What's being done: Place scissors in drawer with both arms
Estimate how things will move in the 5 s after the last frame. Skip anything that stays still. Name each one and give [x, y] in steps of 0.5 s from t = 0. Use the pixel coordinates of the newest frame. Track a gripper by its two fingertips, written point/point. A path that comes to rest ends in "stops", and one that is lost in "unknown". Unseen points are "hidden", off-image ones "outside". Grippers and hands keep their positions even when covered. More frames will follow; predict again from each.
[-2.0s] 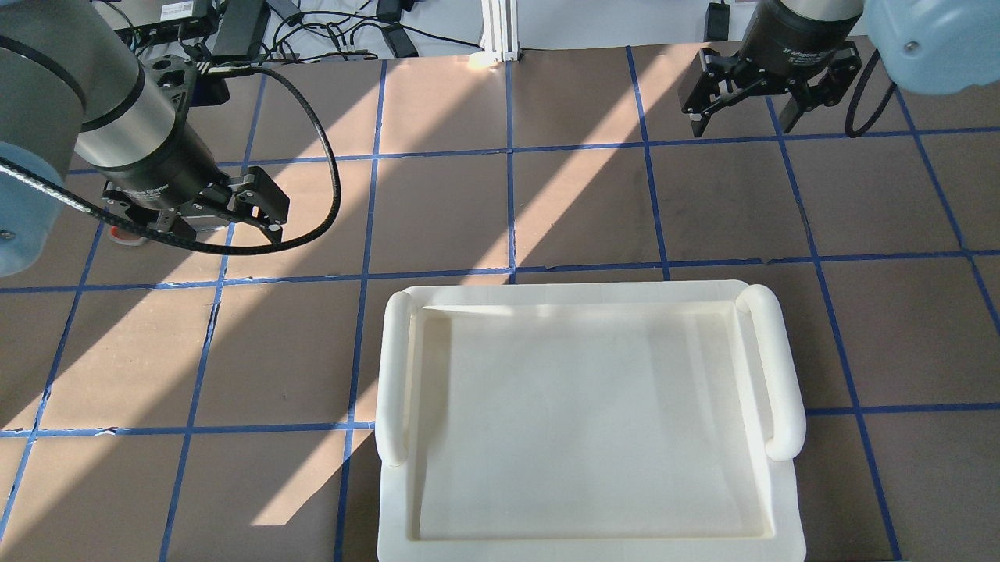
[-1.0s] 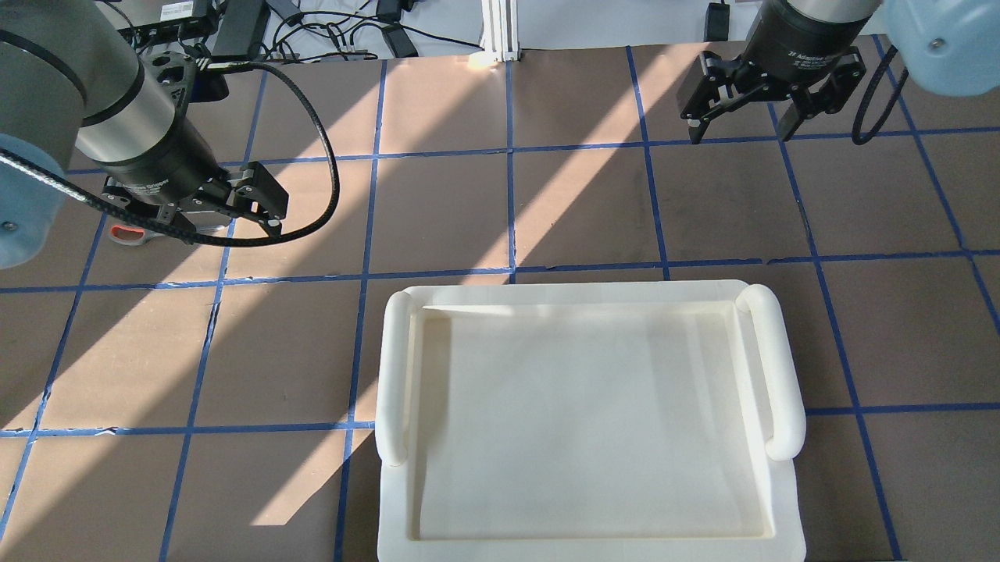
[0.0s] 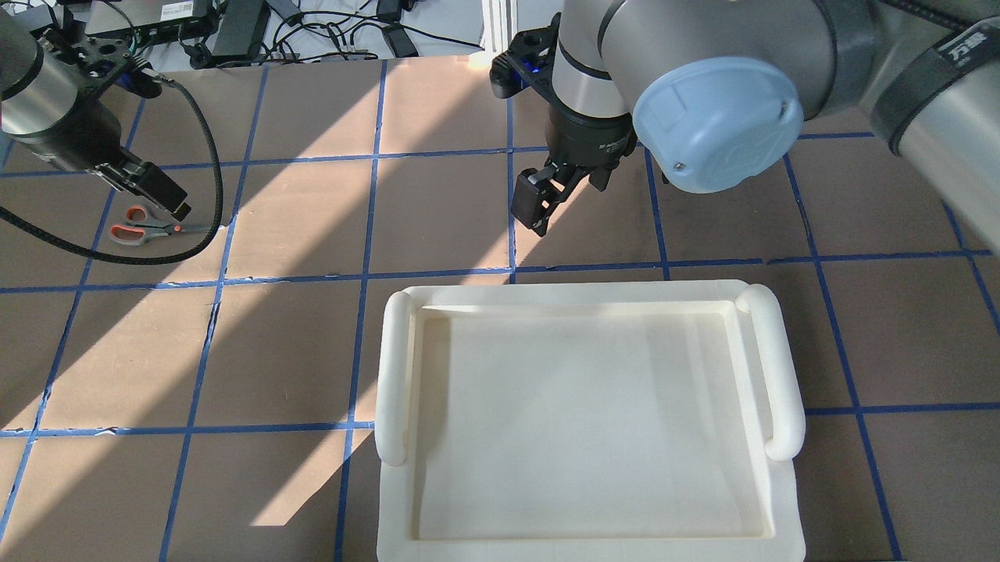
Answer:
orange-handled scissors: [158, 228] [158, 228] [158, 228] [158, 228] [158, 228] [158, 228] [158, 228] [158, 228] [158, 228] [161, 221] [168, 202]
robot's left gripper: [132, 187]/[186, 215] [114, 178]/[150, 219] [106, 179]/[122, 228] [126, 177]/[129, 226] [140, 183]/[132, 229] [154, 196]/[144, 238] [163, 204]/[153, 243] [169, 209]/[160, 246] [170, 217]/[163, 241] [170, 218]/[166, 233] [176, 198]/[171, 213]
robot's right gripper: [540, 228]/[596, 188] [561, 242]/[591, 189] [567, 271]/[575, 217] [549, 287]/[550, 233] [553, 298]/[552, 244] [559, 304]/[559, 252] [562, 310]/[563, 259] [564, 308]/[565, 257] [559, 297]/[560, 246] [554, 277]/[555, 225] [548, 251]/[547, 201]

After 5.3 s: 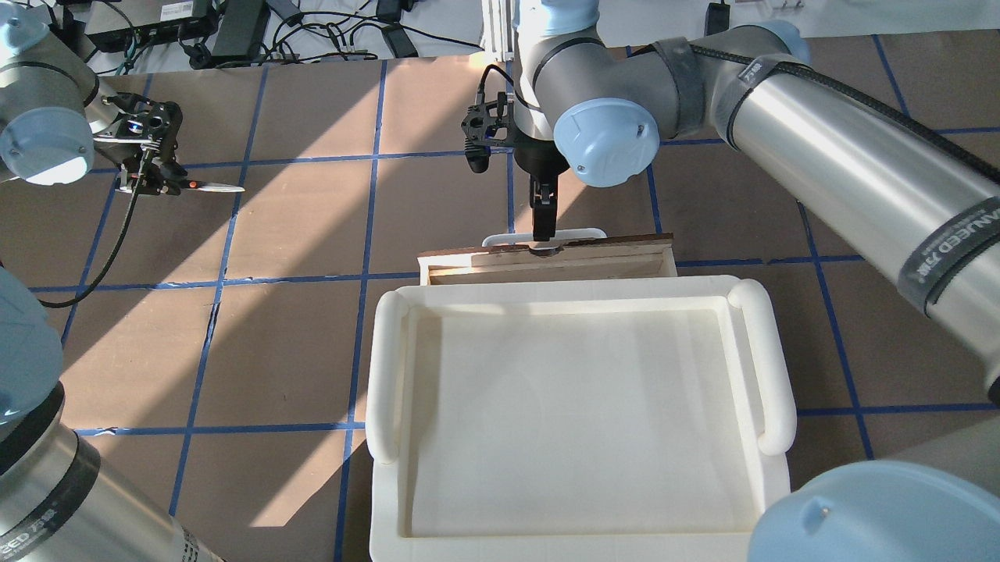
orange-handled scissors: [175, 184] [180, 173] [183, 166] [183, 170] [185, 173] [188, 175] [190, 177] [191, 178] [192, 178] [196, 177] [240, 165]
wooden drawer with white handle: [547, 301] [550, 299] [552, 297] [552, 297] [551, 291] [551, 284] [552, 274] [549, 264] stops
robot's left gripper: [184, 176]/[178, 193] [193, 157]/[186, 174] [191, 157]/[184, 175] [193, 161]/[186, 178] [195, 165]/[188, 182] [197, 167]/[190, 184] [199, 169]/[192, 186] [200, 170]/[193, 186] [201, 170]/[194, 187] [202, 170]/[195, 187] [238, 158]/[232, 175]
robot's right gripper: [542, 237]/[541, 187] [550, 220]/[549, 172] [558, 210]/[559, 162] [553, 239]/[554, 192] [549, 238]/[551, 192] [548, 225]/[549, 178] [550, 216]/[550, 169] [546, 203]/[546, 156] [550, 195]/[551, 147] [582, 169]/[589, 121] [749, 139]/[778, 98]

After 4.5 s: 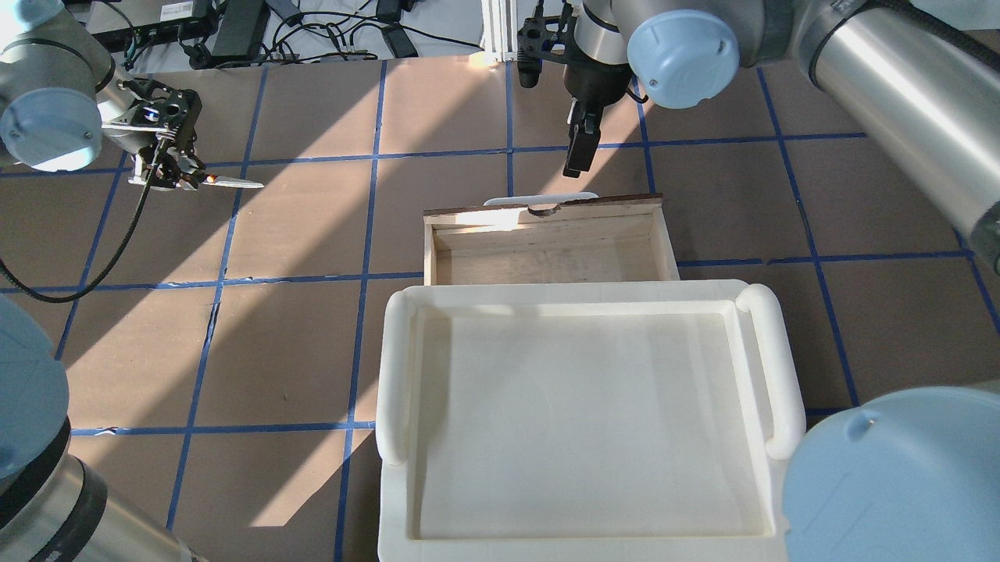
orange-handled scissors: [194, 178] [237, 166] [300, 163] [373, 173] [436, 210] [469, 234] [491, 252] [497, 261] [503, 271] [507, 273] [509, 279]
robot's left gripper: [202, 170]/[195, 187] [233, 159]/[228, 176] [308, 151]/[304, 169] [385, 163]/[384, 183] [446, 207]/[447, 226] [482, 232]/[484, 251] [502, 248]/[504, 268] [510, 258]/[513, 278] [509, 269]/[512, 289] [511, 263]/[516, 286] [504, 236]/[518, 281]
robot's right gripper: [575, 172]/[581, 124] [739, 139]/[765, 97] [835, 132]/[899, 104] [788, 129]/[870, 118] [731, 141]/[817, 135] [696, 147]/[786, 144] [702, 145]/[796, 143] [715, 146]/[815, 142] [712, 146]/[811, 143] stops

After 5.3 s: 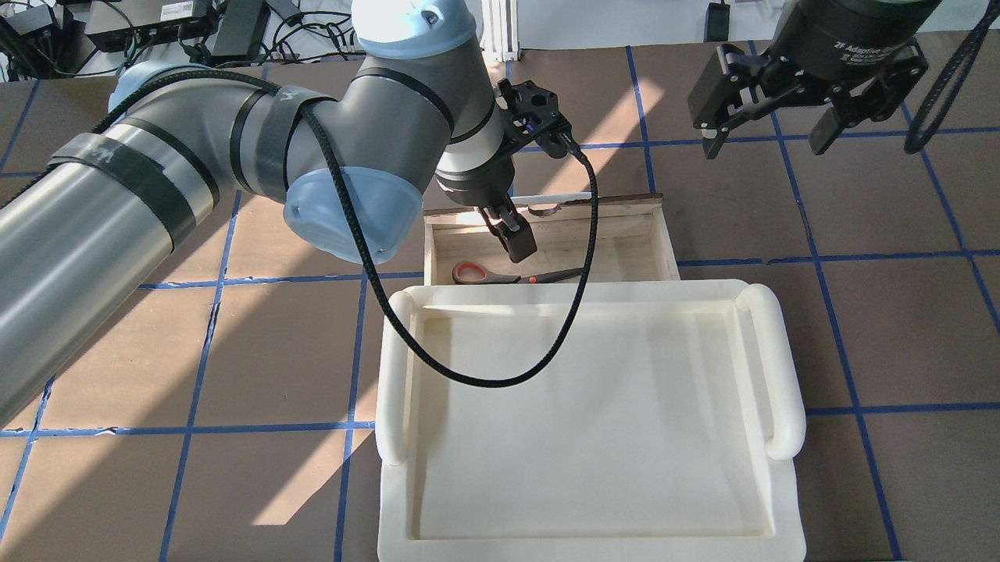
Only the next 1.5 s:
robot's left gripper: [488, 215]/[517, 256] [390, 152]/[452, 179] [255, 154]/[330, 161] [205, 175]/[285, 170]

